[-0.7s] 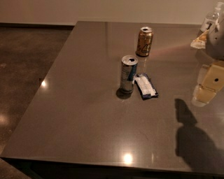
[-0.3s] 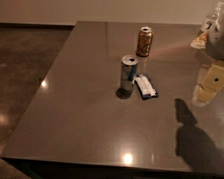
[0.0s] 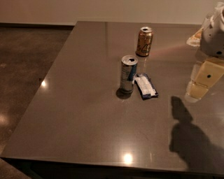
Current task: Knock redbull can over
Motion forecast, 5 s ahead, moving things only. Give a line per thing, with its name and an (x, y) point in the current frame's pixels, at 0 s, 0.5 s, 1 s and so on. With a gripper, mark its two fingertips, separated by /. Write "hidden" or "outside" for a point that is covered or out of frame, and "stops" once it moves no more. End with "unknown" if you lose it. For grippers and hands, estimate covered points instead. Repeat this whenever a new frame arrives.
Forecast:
blue and silver Red Bull can: (128, 74) (128, 74) (128, 74) (128, 74) (128, 74) (128, 74) (127, 73) (127, 70) (124, 73) (120, 76) (118, 78)
robot gripper: (189, 99)/(188, 42) (166, 91)/(173, 41) (146, 86)/(158, 42) (130, 85)/(144, 45) (123, 83)/(134, 50) (119, 78)/(126, 56) (118, 71)/(123, 59) (117, 68)/(121, 56) (115, 73)/(117, 59) (111, 77)/(112, 63) (108, 80)/(109, 65)

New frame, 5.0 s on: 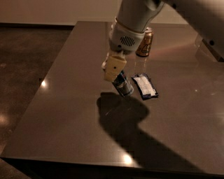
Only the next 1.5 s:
blue and silver Red Bull can: (118, 78) (116, 80) (113, 84) (110, 87)
robot gripper: (108, 80)/(109, 65) (107, 82)/(107, 67) (107, 88)/(108, 64) (107, 95)/(109, 61)

